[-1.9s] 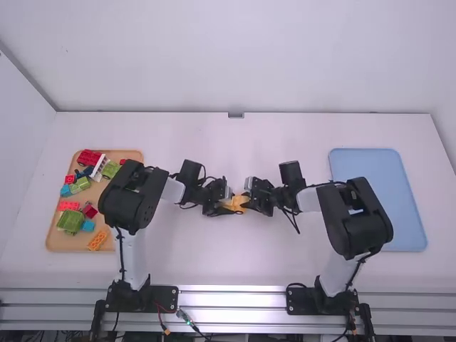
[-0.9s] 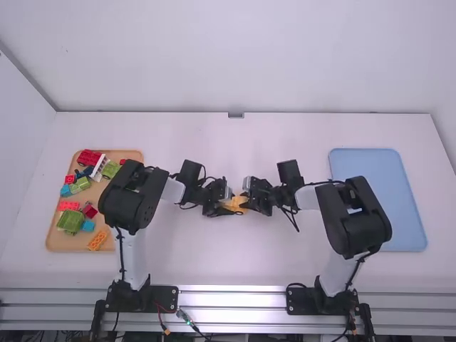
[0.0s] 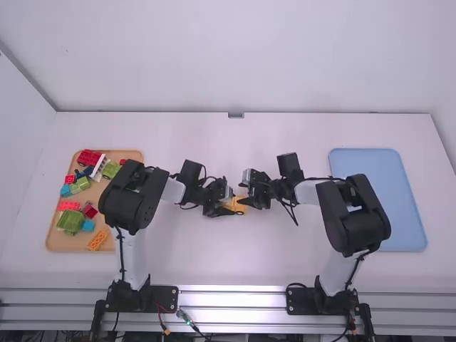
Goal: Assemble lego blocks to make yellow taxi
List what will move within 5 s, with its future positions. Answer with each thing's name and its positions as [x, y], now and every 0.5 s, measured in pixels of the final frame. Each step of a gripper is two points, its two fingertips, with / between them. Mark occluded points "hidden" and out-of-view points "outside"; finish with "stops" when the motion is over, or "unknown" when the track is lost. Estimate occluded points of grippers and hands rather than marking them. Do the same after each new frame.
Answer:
robot's left gripper: [235, 197]/[235, 213] [235, 197]/[235, 213] [235, 198]/[235, 213] [235, 197]/[235, 213] [235, 197]/[235, 213] [235, 197]/[235, 212] [234, 193]/[235, 208] [232, 188]/[234, 212] [181, 172]/[192, 194] [112, 205]/[135, 221] [68, 226]/[96, 235]
robot's right gripper: [238, 200]/[239, 186] [241, 198]/[241, 198] [239, 199]/[239, 199] [240, 200]/[240, 200] [240, 199]/[240, 199] [239, 194]/[239, 194] [253, 178]/[264, 155] [253, 181]/[267, 158] [250, 174]/[264, 149] [255, 159]/[272, 134] [258, 149]/[275, 124]

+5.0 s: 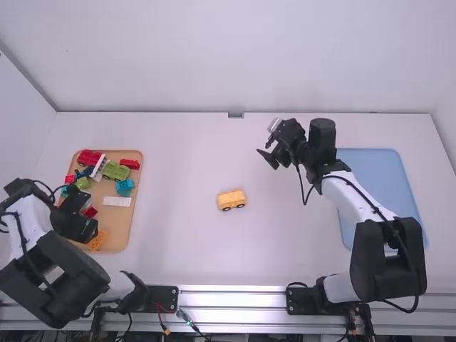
yellow lego brick: [97, 240] [97, 240] [97, 240] [97, 240] [97, 240] [96, 239] [95, 238] [100, 230] [115, 212] [139, 179] [177, 145]
robot's left gripper: [69, 225]/[97, 234] [79, 230]/[102, 242] [85, 234]/[106, 244] [87, 237]/[102, 244] [87, 236]/[102, 245] [85, 239]/[99, 247] [89, 240]/[95, 244] [89, 237]/[95, 241] [109, 219]/[114, 224] [132, 181]/[137, 187] [180, 142]/[183, 149]
robot's right gripper: [258, 149]/[275, 124] [257, 149]/[275, 124] [257, 148]/[275, 123] [257, 148]/[275, 123] [260, 148]/[278, 124] [260, 148]/[278, 124] [260, 148]/[278, 124] [260, 148]/[278, 124] [259, 149]/[277, 124] [252, 150]/[269, 125] [248, 145]/[265, 119]

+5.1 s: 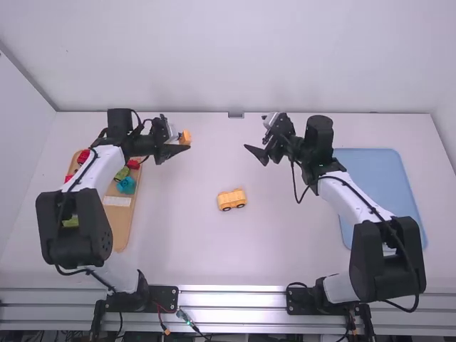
yellow lego brick: [185, 139] [209, 140] [223, 139] [229, 136] [233, 134] [233, 135] [233, 136] [232, 137] [243, 137] [220, 154] [201, 176]
robot's left gripper: [187, 137]/[190, 146] [211, 141]/[211, 151] [228, 130]/[229, 139] [237, 134]/[237, 143] [238, 134]/[237, 143] [237, 136]/[237, 144] [237, 136]/[237, 145] [238, 133]/[237, 149] [215, 131]/[217, 152] [156, 151]/[170, 165] [109, 146]/[129, 159]
robot's right gripper: [245, 145]/[262, 118] [230, 149]/[235, 119] [229, 155]/[230, 124] [230, 145]/[232, 122] [233, 142]/[236, 123] [231, 142]/[234, 124] [229, 140]/[231, 129] [230, 138]/[231, 130] [238, 135]/[242, 129] [213, 155]/[216, 147] [192, 181]/[193, 173]

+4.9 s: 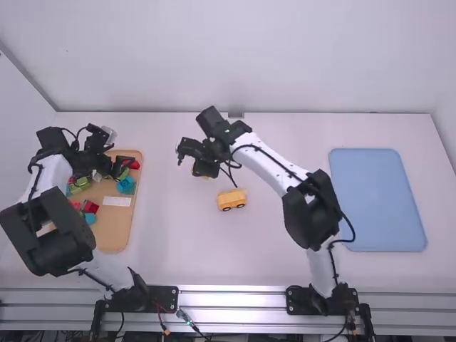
yellow lego brick: [202, 171] [199, 198] [201, 196] stops
robot's left gripper: [114, 144]/[134, 159] [100, 148]/[121, 160] [101, 149]/[122, 161] [122, 143]/[140, 158] [192, 151]/[200, 176] [203, 173]/[205, 198] [203, 182]/[203, 206] [202, 188]/[201, 202] stops
robot's right gripper: [195, 174]/[197, 166] [191, 206]/[191, 198] [196, 201]/[196, 189] [194, 202]/[197, 177] [212, 173]/[216, 146] [231, 197]/[231, 172] [232, 205]/[233, 179] [233, 204]/[235, 180] [233, 202]/[235, 180] [233, 209]/[234, 186] [235, 207]/[235, 184]

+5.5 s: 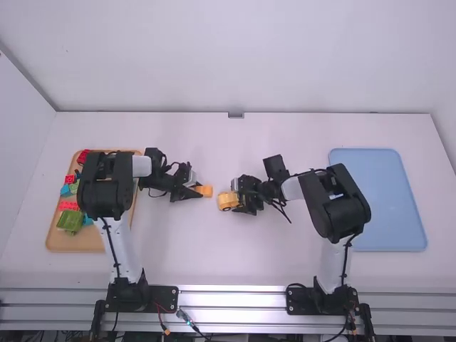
yellow lego brick: [203, 191] [203, 191] [203, 185] [213, 186] [226, 187] [230, 190] [230, 192] stops
robot's left gripper: [203, 188]/[203, 195] [203, 188]/[203, 195] [202, 182]/[202, 189] [215, 183]/[214, 190] [230, 182]/[229, 189] [232, 188]/[232, 195] [232, 189]/[232, 197] stops

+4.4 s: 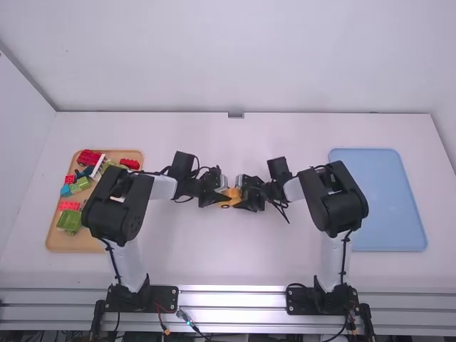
yellow lego car: [232, 198] [231, 198] [231, 198] [231, 197] [231, 197] [230, 197] [230, 198] [230, 198] [252, 183] [298, 164] [362, 171]
yellow lego brick: [229, 194] [229, 194] [229, 193] [229, 193] [229, 193] [229, 194] [228, 194] [228, 193] [251, 178] [299, 160] [363, 170]
robot's left gripper: [230, 191]/[231, 199] [230, 192]/[231, 199] [230, 191]/[231, 199] [230, 190]/[231, 198] [230, 190]/[231, 198] [230, 190]/[231, 198] [229, 189]/[230, 200] [227, 174]/[231, 200] [197, 161]/[206, 186] [192, 155]/[203, 179] [191, 153]/[202, 177]
robot's right gripper: [234, 205]/[235, 191] [233, 205]/[234, 190] [233, 204]/[234, 190] [233, 204]/[234, 189] [233, 204]/[234, 189] [233, 203]/[235, 189] [231, 204]/[232, 190] [231, 205]/[232, 190] [237, 200]/[240, 186] [303, 169]/[316, 159] [360, 185]/[377, 185]

